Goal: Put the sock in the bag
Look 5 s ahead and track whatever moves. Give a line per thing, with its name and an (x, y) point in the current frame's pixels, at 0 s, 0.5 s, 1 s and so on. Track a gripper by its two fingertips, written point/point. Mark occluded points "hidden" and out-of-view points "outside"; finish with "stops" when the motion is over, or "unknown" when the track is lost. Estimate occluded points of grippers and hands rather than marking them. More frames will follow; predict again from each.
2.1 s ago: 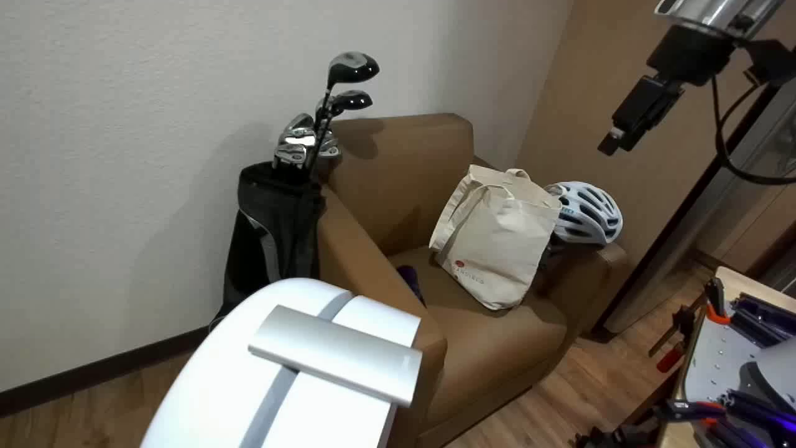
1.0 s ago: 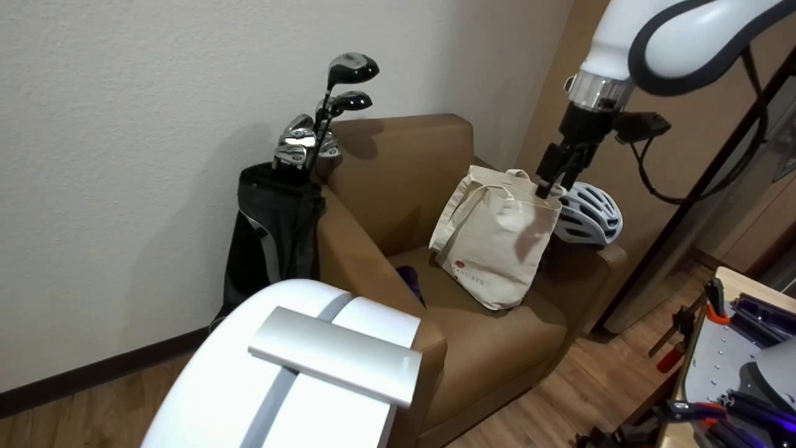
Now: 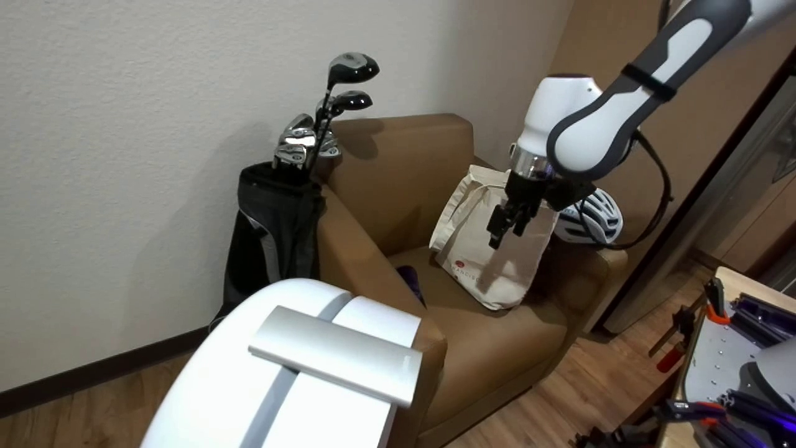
purple and black sock: (410, 295) (410, 295) (410, 295) (410, 295) (410, 295) (410, 295) (410, 295) (410, 295) (410, 295) (410, 294) (407, 275)
gripper: (516, 235)/(494, 247) (499, 255)/(479, 271) (488, 270)/(467, 286) (471, 286)/(449, 300) (458, 288)/(434, 301) (437, 273)/(411, 282) (440, 284)/(414, 294) (430, 288)/(408, 297) (423, 290)/(414, 294) (419, 291)/(418, 291) (408, 263)/(406, 264)

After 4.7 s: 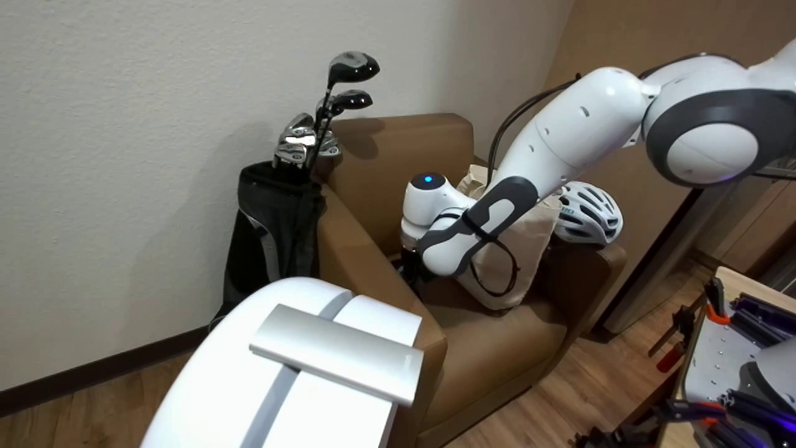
purple and black sock: (408, 289) (406, 263) (420, 238) (409, 203) (441, 126) (479, 89) (510, 133) (502, 167) hidden hidden hidden
gripper: (413, 284)/(410, 285) (408, 241)/(407, 242) (427, 205)/(425, 207) (422, 177)/(420, 178) (446, 72)/(444, 72) (507, 56)/(505, 56) (539, 110)/(537, 110) (512, 162)/(510, 162) (509, 188)/(497, 189) (509, 153)/(483, 161) (489, 179)/(463, 196)

